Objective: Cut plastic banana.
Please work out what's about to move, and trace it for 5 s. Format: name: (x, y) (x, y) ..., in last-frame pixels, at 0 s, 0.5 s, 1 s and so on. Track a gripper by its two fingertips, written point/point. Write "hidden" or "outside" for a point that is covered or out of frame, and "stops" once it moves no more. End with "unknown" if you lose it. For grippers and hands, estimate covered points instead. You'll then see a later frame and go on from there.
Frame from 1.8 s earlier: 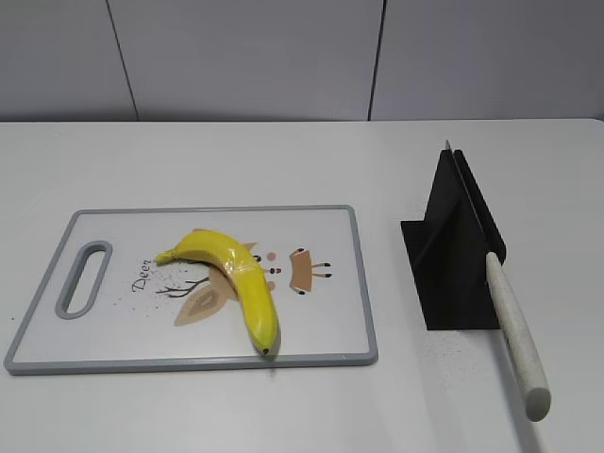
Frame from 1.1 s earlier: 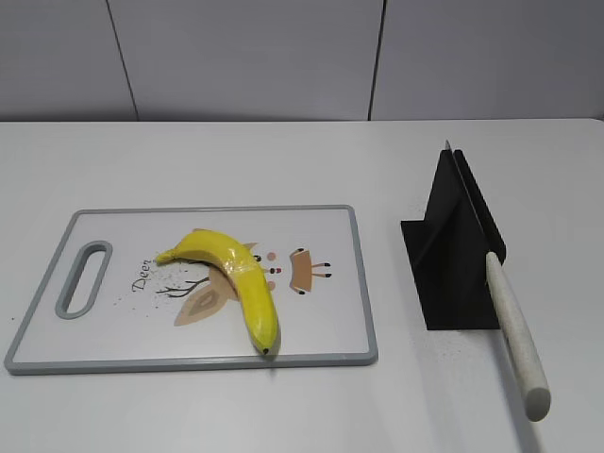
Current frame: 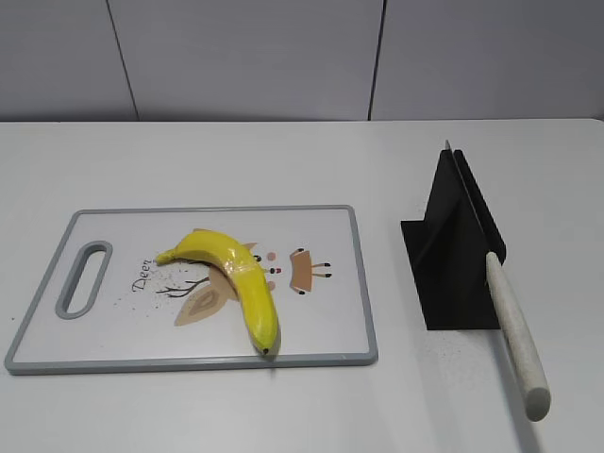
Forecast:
knife with white handle: (494, 270) (494, 270) (494, 270) (494, 270) (494, 270) (494, 270) (495, 269) (499, 264) (503, 260) (524, 230) (543, 151)
robot's right gripper: outside outside outside outside (520, 323)/(580, 321) (478, 329)/(532, 326) (479, 338)/(531, 333) (491, 349)/(510, 348) (495, 325)/(515, 324) (520, 275)/(541, 275) (545, 195)/(568, 193)

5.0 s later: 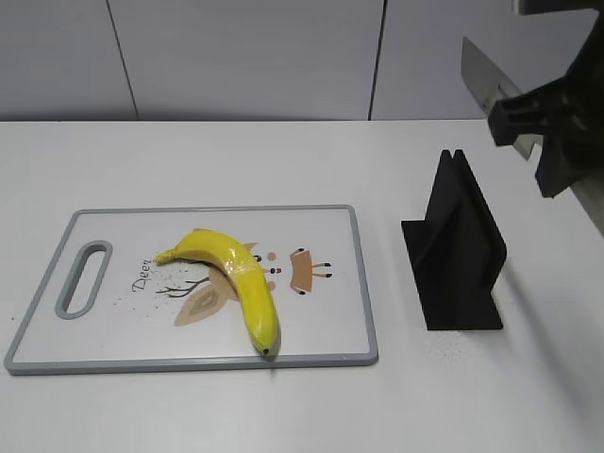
knife with white handle: (545, 144) (524, 88) (416, 115) (310, 143) (284, 166) (264, 167) (262, 181) (268, 243) (271, 241) (269, 192) (270, 169)
robot's left gripper: outside outside outside outside (124, 123)/(131, 180) (149, 165)/(152, 201) (163, 198)/(163, 198) (182, 271)/(182, 271) (185, 271)/(185, 272) (168, 210)/(168, 210) (161, 190)/(161, 190)
robot's right gripper: (547, 188)/(570, 186) (534, 129)/(555, 123) (448, 117)/(459, 107) (392, 158)/(392, 146) (366, 176)/(362, 164) (348, 185)/(345, 173) (338, 177)/(336, 165) (341, 258)/(340, 249) (344, 261)/(342, 251) (346, 203)/(346, 192) (348, 184)/(347, 172)

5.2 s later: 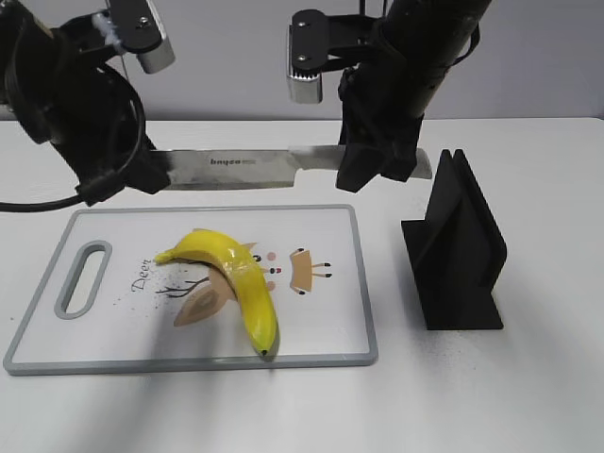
knife with white handle: (272, 167) (290, 160) (328, 129) (410, 109) (493, 137) (522, 160) (511, 159) (502, 165) (500, 169) (498, 186) (492, 213)
robot's left gripper: (164, 171)/(167, 190) (151, 124)/(169, 176) (2, 100)/(52, 133) outside outside outside outside outside stops
robot's right gripper: (349, 185)/(348, 174) (356, 182)/(356, 172) (366, 154)/(373, 145) (430, 116)/(444, 114) (518, 152)/(538, 152) (521, 195)/(540, 194) (508, 190)/(527, 190) (498, 202)/(516, 202) (500, 192)/(518, 193) (493, 227)/(511, 228) (475, 235)/(523, 237)

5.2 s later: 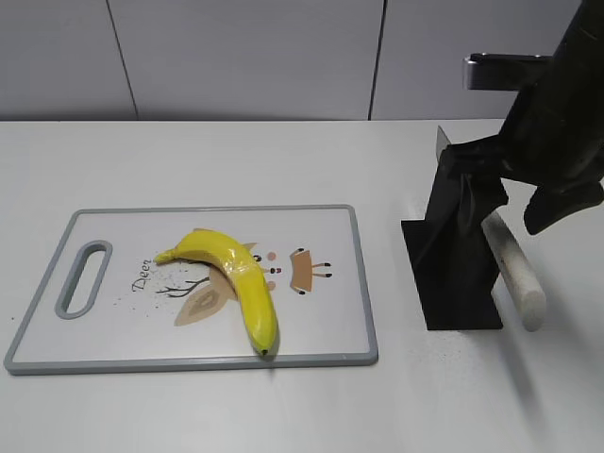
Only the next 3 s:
robot's right gripper: (465, 231)/(524, 233) (528, 219)/(592, 211) outside outside outside stops

